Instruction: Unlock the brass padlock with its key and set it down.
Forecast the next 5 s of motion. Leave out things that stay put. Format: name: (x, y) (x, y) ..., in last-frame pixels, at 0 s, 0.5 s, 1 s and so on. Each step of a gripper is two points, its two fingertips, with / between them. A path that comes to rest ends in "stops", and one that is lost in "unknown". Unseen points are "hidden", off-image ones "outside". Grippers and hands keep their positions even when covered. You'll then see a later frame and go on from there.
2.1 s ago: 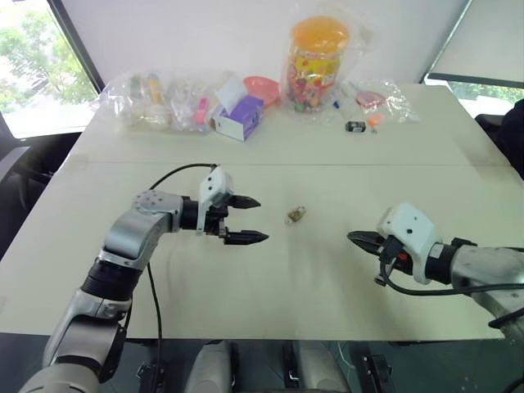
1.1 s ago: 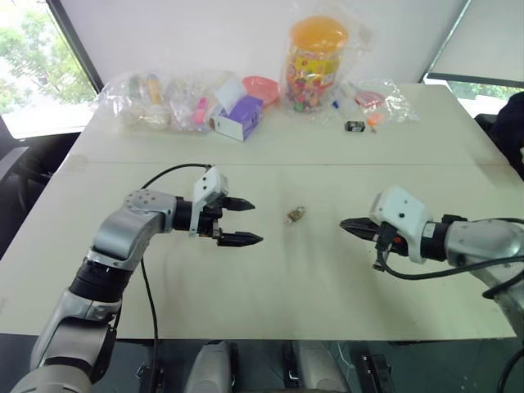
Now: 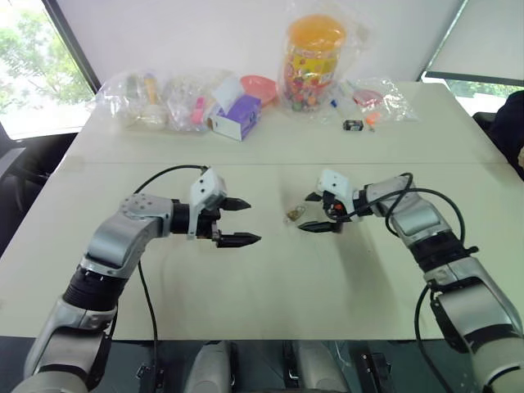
brass padlock: (296, 213) (295, 212) (301, 216) (300, 214) (293, 204) (290, 201) (291, 199) (294, 198) (301, 196) (299, 203) (295, 207)
small metal key: (287, 220) (286, 219) (289, 217) (286, 214) (278, 204) (274, 199) (275, 198) (277, 196) (284, 194) (282, 201) (278, 206)
left gripper: (251, 206)/(261, 237) (248, 206)/(259, 237) (247, 205)/(258, 237) (254, 200)/(264, 227) (266, 191)/(274, 211) (274, 192)/(277, 200) (276, 194)/(279, 199) (280, 195)/(281, 197) (287, 193)/(288, 195) (280, 189)/(284, 207) (282, 189)/(293, 209)
right gripper: (305, 200)/(297, 227) (295, 201)/(291, 226) (294, 212)/(291, 223) (290, 207)/(288, 220) (282, 196)/(281, 211) (278, 191)/(277, 207) (280, 190)/(278, 206) (282, 188)/(280, 204) (289, 185)/(287, 202) (287, 193)/(285, 209) (284, 197)/(283, 214)

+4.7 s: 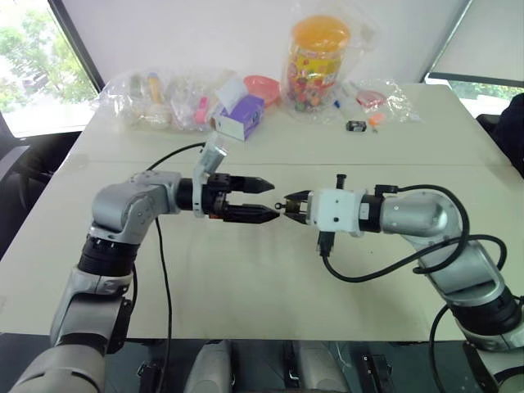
brass padlock: (296, 207) (295, 207) (294, 206) (294, 205) (294, 205) (293, 203) (293, 201) (292, 200) (283, 197) stops
left gripper: (275, 188)/(280, 214) (287, 190)/(301, 205) (288, 193)/(298, 203) (287, 193)/(296, 202) (284, 191)/(298, 204) (286, 195)/(296, 202) (287, 197)/(293, 201) (286, 197)/(291, 201) (277, 195)/(281, 198) stops
right gripper: (284, 197)/(283, 214) (283, 197)/(283, 214) (283, 196)/(282, 212) (282, 195)/(282, 211) (282, 195)/(282, 211) (282, 194)/(282, 210) (283, 189)/(281, 216) (283, 182)/(279, 226) (306, 175)/(297, 205) (294, 190)/(292, 193) (297, 197)/(296, 200)

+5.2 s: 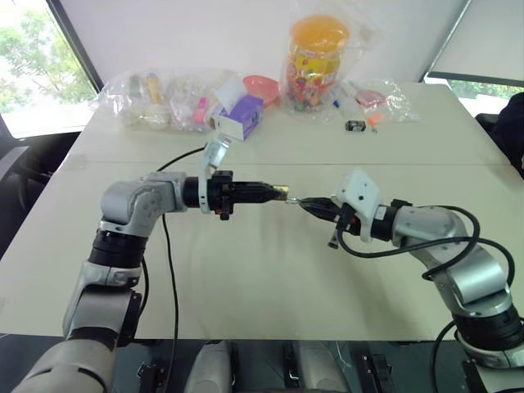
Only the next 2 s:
brass padlock: (282, 194) (282, 195) (288, 197) (290, 212) (292, 220)
left gripper: (277, 191)/(281, 193) (277, 192)/(281, 194) (284, 194)/(288, 196) (291, 210)/(295, 212) (287, 215)/(305, 223)
right gripper: (299, 200)/(298, 202) (300, 201)/(298, 203) (302, 208)/(301, 210) (312, 205)/(311, 208) (316, 205)/(315, 208)

